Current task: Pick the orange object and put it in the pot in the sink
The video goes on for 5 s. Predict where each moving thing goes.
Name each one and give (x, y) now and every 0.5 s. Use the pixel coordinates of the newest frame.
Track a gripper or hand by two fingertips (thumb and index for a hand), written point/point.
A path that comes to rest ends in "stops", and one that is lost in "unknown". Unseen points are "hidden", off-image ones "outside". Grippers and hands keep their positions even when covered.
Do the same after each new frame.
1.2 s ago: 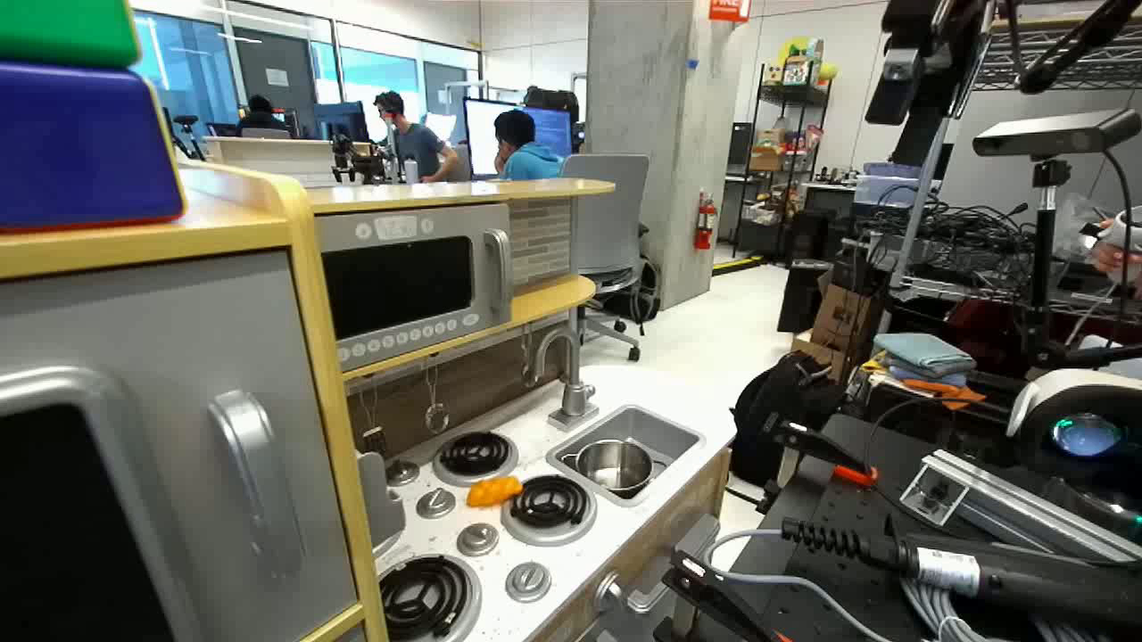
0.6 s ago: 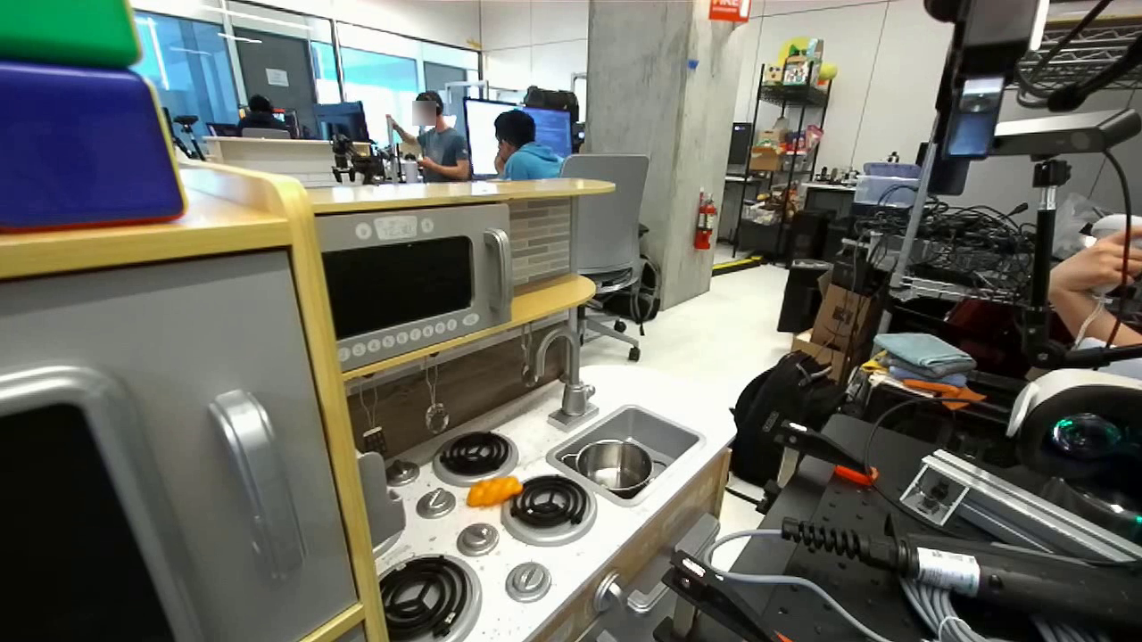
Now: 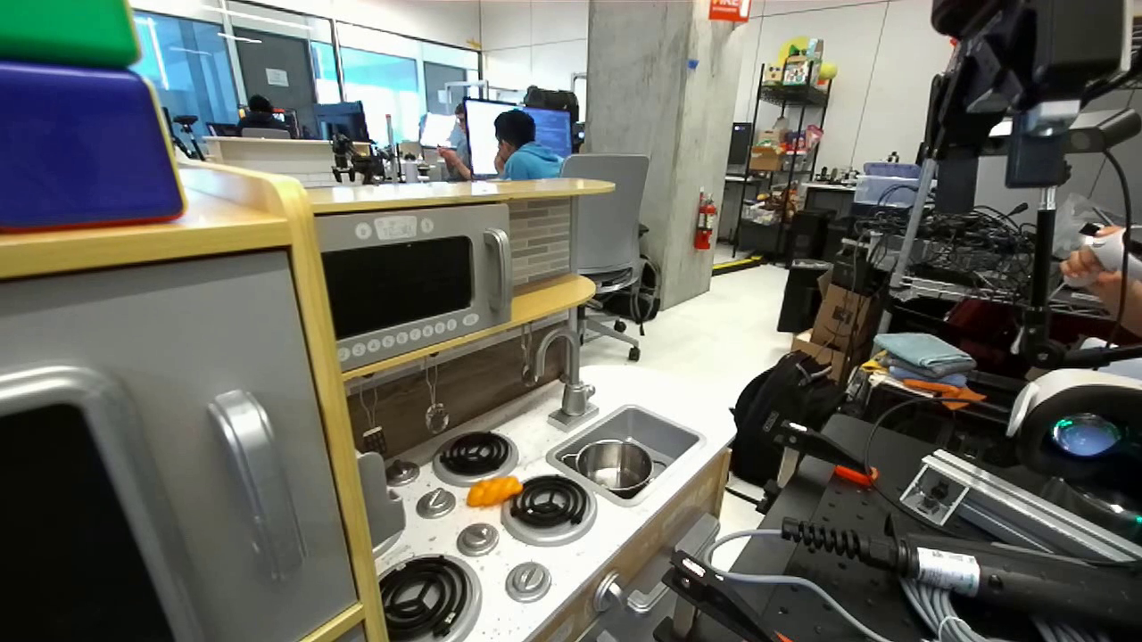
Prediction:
human hand holding controller: (1094, 235)/(1064, 264) (1017, 294)/(990, 309) (1068, 231)/(1039, 250) (1080, 221)/(1055, 238) (1061, 236)/(1035, 255) (999, 304)/(977, 322) (948, 372)/(927, 386) (981, 336)/(962, 350) (1020, 293)/(1000, 306) (995, 330)/(974, 341) (973, 358)/(951, 369)
gripper: (957, 212)/(1029, 189) (784, 170)/(804, 147) (719, 181)/(727, 164) (720, 180)/(771, 186) (718, 200)/(806, 213) (696, 214)/(777, 234) (622, 314)/(658, 358) (572, 357)/(582, 407) (559, 380)/(564, 428) (573, 384)/(569, 431) (547, 425)/(534, 473)

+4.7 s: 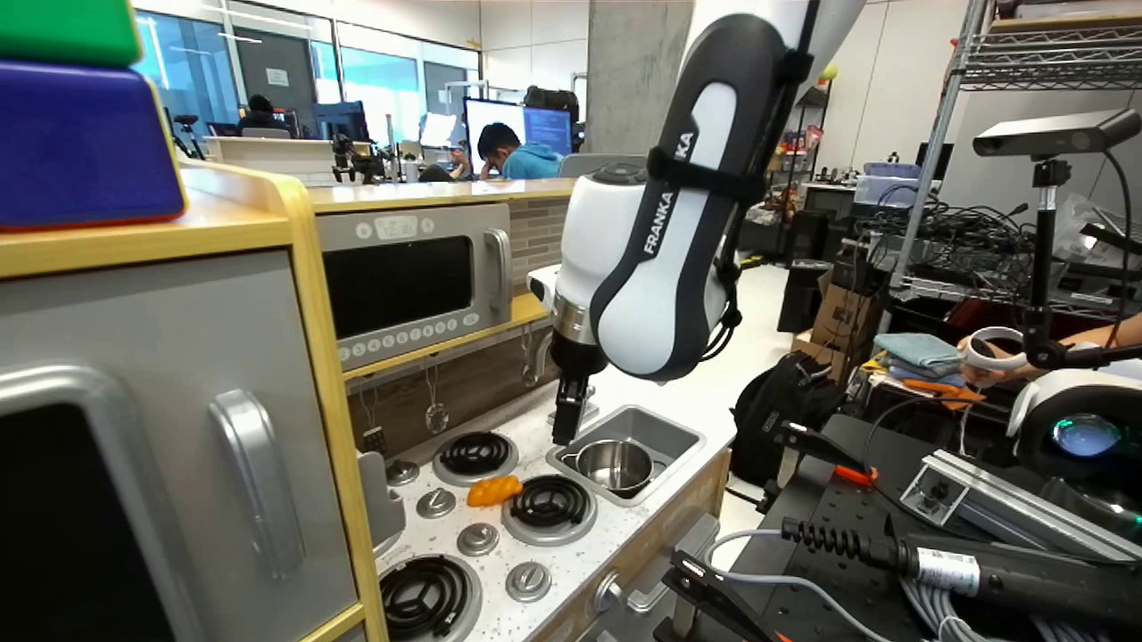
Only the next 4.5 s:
orange toy croissant: (494, 490) (494, 490) (494, 490) (495, 489) (507, 473) (522, 457) (580, 438) (609, 459) (615, 478) (613, 483)
human hand holding controller: (981, 344)/(960, 355) (968, 364)/(947, 377) (970, 366)/(948, 379) (978, 358)/(957, 373) (1007, 330)/(985, 344) (1032, 307)/(1010, 321) (1015, 359)/(993, 371) (1011, 375)/(990, 387) (1024, 342)/(1003, 355) (1066, 285)/(1045, 298)
gripper: (571, 392)/(563, 439) (532, 442)/(517, 491) (506, 462)/(487, 512) (500, 475)/(488, 504) (499, 477)/(488, 498) (527, 450)/(516, 467) (587, 428)/(577, 443) (622, 448)/(612, 464) (623, 459)/(610, 484) (605, 431)/(584, 469)

